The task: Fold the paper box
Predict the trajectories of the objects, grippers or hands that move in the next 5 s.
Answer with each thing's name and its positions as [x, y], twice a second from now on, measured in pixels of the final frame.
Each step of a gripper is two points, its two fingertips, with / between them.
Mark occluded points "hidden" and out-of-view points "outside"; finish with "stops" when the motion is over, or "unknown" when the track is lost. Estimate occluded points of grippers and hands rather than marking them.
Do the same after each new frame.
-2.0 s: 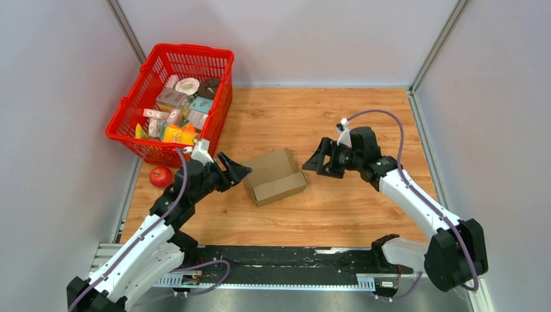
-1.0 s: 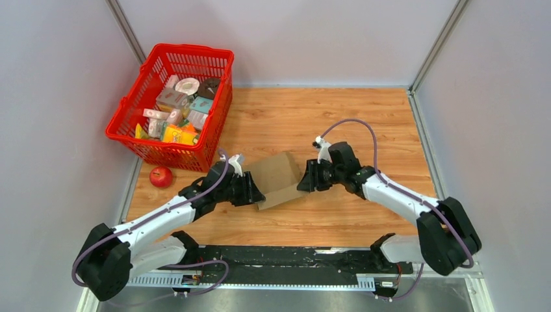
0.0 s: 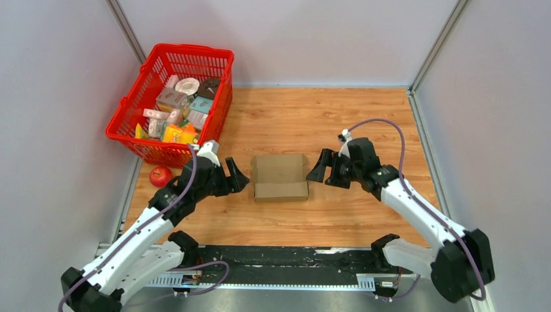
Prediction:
brown cardboard box: [280, 178] [280, 178] [282, 175] [287, 168] [289, 171] [292, 172] [293, 176] stops
robot's left gripper: [232, 184]/[249, 181] [241, 171]/[257, 170] [259, 160]/[259, 160] [259, 135]/[259, 135] [262, 154]/[262, 154] [264, 152]/[264, 152] [265, 154]/[265, 154] [266, 153]/[266, 153] [266, 153]/[266, 153] [253, 156]/[263, 159] [256, 166]/[263, 168]
robot's right gripper: [308, 178]/[325, 182] [301, 165]/[312, 169] [302, 160]/[303, 160] [307, 135]/[307, 135] [311, 151]/[312, 151] [311, 153]/[325, 151] [316, 156]/[324, 154] [315, 158]/[322, 157] [316, 165]/[319, 164] stops

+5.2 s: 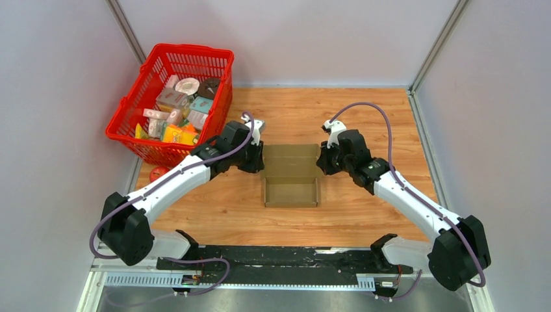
brown cardboard box: [291, 176] [293, 168] [295, 161] [298, 168] [298, 171] [298, 158] [300, 159] [302, 159] [304, 160] [305, 161] [305, 165]
robot's left gripper: [260, 166]/[263, 167] [265, 154]/[265, 154] [270, 152]/[270, 152] [272, 163]/[272, 163] [270, 168]/[270, 168] [268, 170]/[268, 170] [271, 173]/[271, 173] [281, 174]/[281, 174] [278, 187]/[280, 188] [282, 167]/[288, 172] [297, 162]/[299, 162]
robot's right gripper: [318, 163]/[318, 163] [321, 154]/[321, 154] [322, 152]/[322, 152] [323, 164]/[323, 164] [320, 173]/[338, 174] [314, 181]/[338, 181] [306, 167]/[320, 174] [304, 170]/[310, 174] [313, 171]/[324, 178] [328, 156]/[343, 164] [324, 156]/[336, 161]

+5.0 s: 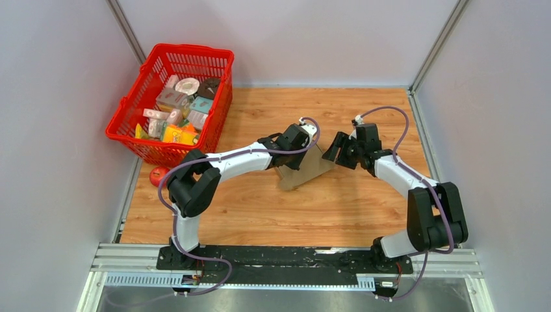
brown cardboard box: [305, 165] [305, 165] [305, 165] [308, 155] [305, 150] [304, 151] [306, 151] [306, 151] [302, 155] [287, 153] [282, 157]
robot's left gripper: [297, 162]/[298, 163] [297, 162]/[298, 163] [291, 161]/[295, 163] [266, 158]/[281, 160] [271, 151]/[285, 148] [270, 146]/[282, 141] [279, 147]/[289, 140] [285, 148]/[295, 141] [283, 152]/[292, 146] [272, 152]/[279, 145] [261, 157]/[266, 148]
robot's right gripper: [324, 156]/[336, 161] [321, 150]/[333, 153] [319, 148]/[322, 149] [327, 146]/[328, 147] [326, 149]/[327, 149] [324, 149]/[325, 149] [324, 149]/[325, 149] [324, 149]/[325, 149] [320, 147]/[329, 151] [291, 180]/[310, 165] [286, 185]/[304, 164]

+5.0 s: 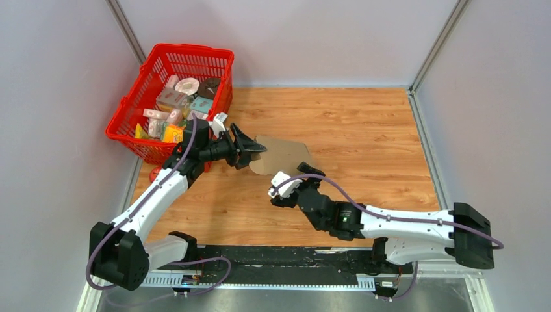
brown cardboard box: [282, 157] [283, 162] [288, 163] [287, 171] [293, 190] [297, 200] stops
robot's left gripper: [261, 158]/[266, 149] [262, 164]/[266, 154] [261, 165]/[266, 152] [244, 160]/[249, 157] [241, 169]/[248, 171] [258, 173]/[267, 179] [265, 172]/[271, 177] [270, 179]/[272, 180] stops
robot's right gripper: [286, 184]/[303, 163] [283, 176]/[298, 159] [287, 176]/[296, 165] [295, 182]/[305, 172] [289, 198]/[297, 188] [293, 204]/[301, 196] stops

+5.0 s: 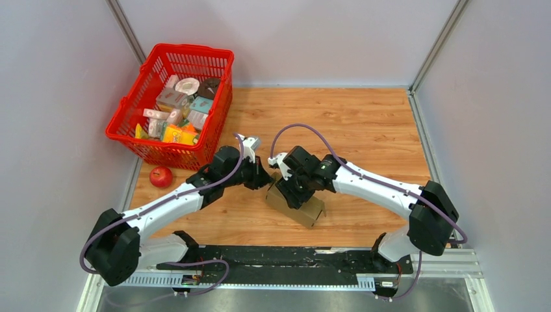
robot's left gripper: [273, 180]/[273, 180] [270, 181]/[270, 181] [267, 182]/[267, 182] [263, 183]/[263, 183] [264, 185]/[264, 185] [264, 187]/[264, 187] stops
robot's right gripper: [291, 205]/[299, 196] [289, 204]/[297, 195] [287, 199]/[296, 191] [286, 197]/[299, 185] [306, 199]/[325, 192] [320, 204]/[327, 202] [320, 199]/[324, 198] [319, 196]/[319, 196] [316, 200]/[316, 200] [319, 203]/[319, 203] [320, 204]/[320, 204]

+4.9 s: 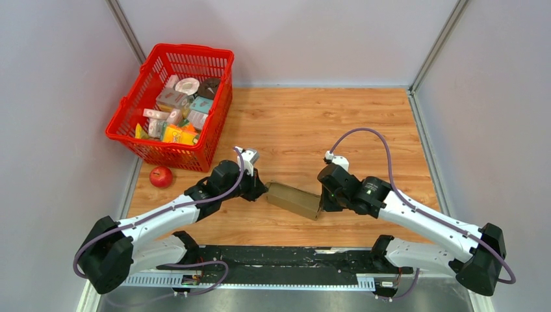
robot's left gripper: [267, 189]/[267, 189] [265, 187]/[265, 187] [262, 187]/[262, 187] [261, 188]/[261, 188] [261, 188]/[261, 188] [262, 188]/[262, 188] [259, 193]/[266, 196] [258, 179]/[264, 180] [258, 191]/[263, 192] [254, 186]/[265, 188] [261, 189]/[263, 189]
robot's right gripper: [321, 204]/[321, 204] [316, 204]/[317, 204] [308, 196]/[329, 203] [313, 182]/[319, 192] [312, 189]/[316, 195] [313, 196]/[318, 201] stops

